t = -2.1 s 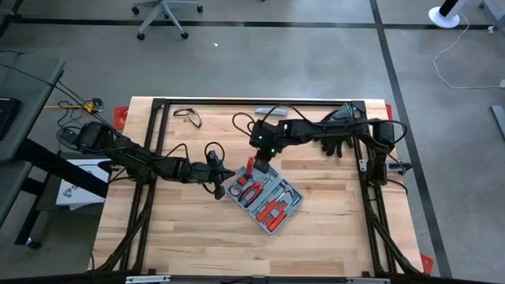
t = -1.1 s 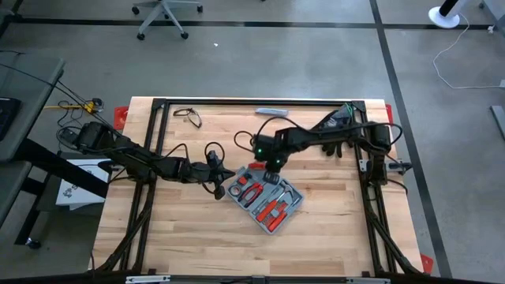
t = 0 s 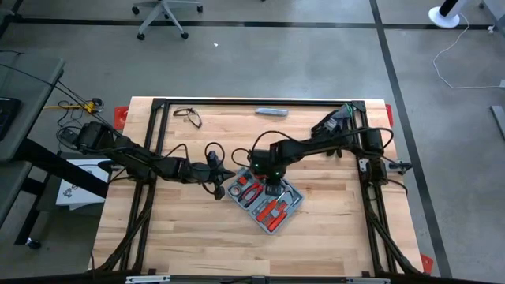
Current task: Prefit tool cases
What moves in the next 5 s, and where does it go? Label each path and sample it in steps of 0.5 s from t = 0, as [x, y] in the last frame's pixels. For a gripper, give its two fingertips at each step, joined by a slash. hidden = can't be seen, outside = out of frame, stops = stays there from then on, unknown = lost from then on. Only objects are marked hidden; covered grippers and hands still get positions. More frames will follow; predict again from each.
robot's left gripper: [236, 174]/[236, 174] [236, 175]/[236, 175] [248, 187]/[248, 187] stops
robot's right gripper: [270, 184]/[270, 180] [264, 180]/[266, 174] [253, 172]/[253, 171] [257, 169]/[257, 169] [257, 175]/[257, 175] [257, 174]/[257, 174] [260, 148]/[260, 148] [259, 158]/[259, 158] [265, 160]/[265, 160] [263, 165]/[263, 165] [255, 163]/[255, 163]

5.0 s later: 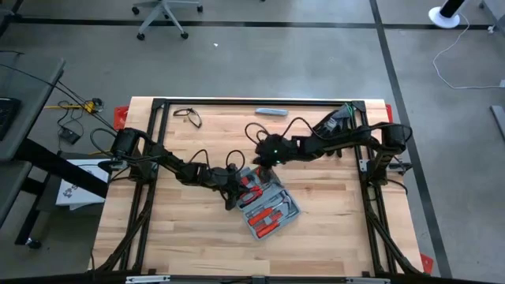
robot's left gripper: [248, 190]/[248, 190] [249, 189]/[249, 189] [249, 187]/[249, 187] [250, 187]/[250, 187] [250, 187]/[250, 187] [250, 186]/[250, 186] [250, 186]/[250, 186] [250, 186]/[250, 186] [250, 186]/[250, 186] [250, 185]/[250, 185] [253, 175]/[253, 175]
robot's right gripper: [255, 163]/[255, 163] [254, 156]/[254, 156] [262, 145]/[262, 145] [265, 141]/[265, 141] [267, 144]/[267, 144] [267, 135]/[267, 135] [267, 140]/[267, 140] [266, 144]/[266, 144] [263, 139]/[263, 139] [268, 134]/[268, 134] [285, 147]/[285, 147]

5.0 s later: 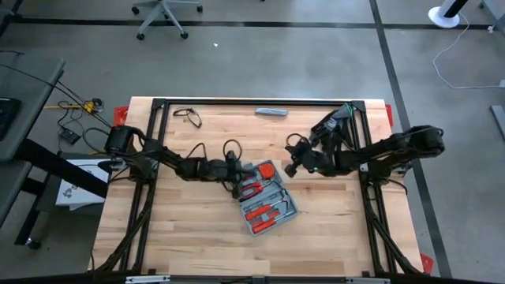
robot's left gripper: [253, 175]/[253, 175] [246, 172]/[246, 172] [252, 171]/[252, 171] [249, 161]/[249, 161] [248, 156]/[249, 162] [248, 160]/[250, 168] [249, 159]/[251, 164] stops
robot's right gripper: [285, 147]/[285, 147] [283, 151]/[283, 151] [283, 151]/[283, 151] [281, 158]/[281, 158] [287, 157]/[287, 157] [295, 157]/[295, 157] stops

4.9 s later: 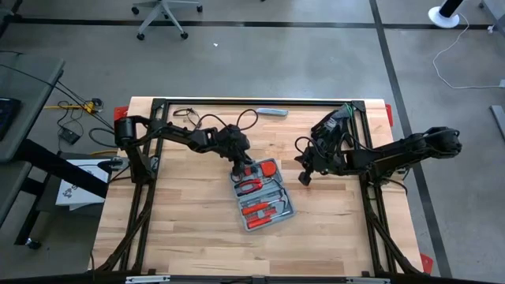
grey plastic tool case: [262, 195] [261, 188] [261, 179] [259, 173] [256, 166] stops
red tape measure: [268, 168] [268, 162] [269, 154] [267, 148] [264, 141] [265, 142] [265, 142] [266, 142] hidden hidden hidden
robot's left gripper: [252, 162]/[252, 162] [253, 155]/[253, 155] [254, 146]/[254, 146] [252, 140]/[252, 140] [249, 134]/[249, 134] [250, 135]/[250, 135] [250, 136]/[250, 136] [252, 138]/[252, 138] [255, 158]/[255, 158] [254, 184]/[254, 187] [254, 182]/[254, 186]
robot's right gripper: [295, 158]/[295, 158] [292, 173]/[292, 173] [286, 185]/[286, 185] [289, 185]/[289, 185] [287, 186]/[287, 186] [285, 190]/[285, 190] [274, 194]/[274, 194] [273, 191]/[273, 191] [272, 180]/[272, 180] [271, 185]/[271, 185] [271, 186]/[271, 186]

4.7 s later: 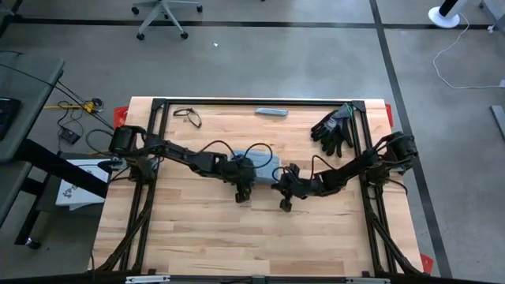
robot's left gripper: [253, 182]/[254, 185] [254, 181]/[254, 185] [242, 162]/[243, 166] [238, 161]/[238, 164] [240, 171]/[241, 174] [246, 177]/[246, 179] [227, 153]/[227, 154] [219, 152]/[219, 153] [214, 150]/[213, 150] [207, 150]/[207, 151] [200, 140]/[200, 140]
robot's right gripper: [271, 186]/[271, 186] [271, 186]/[271, 186] [269, 182]/[269, 182] [267, 167]/[267, 167] [267, 174]/[267, 174] [270, 179]/[270, 179] [298, 169]/[298, 169] [314, 154]/[314, 154] [312, 141]/[312, 141] [333, 137]/[333, 137] [328, 137]/[328, 137]

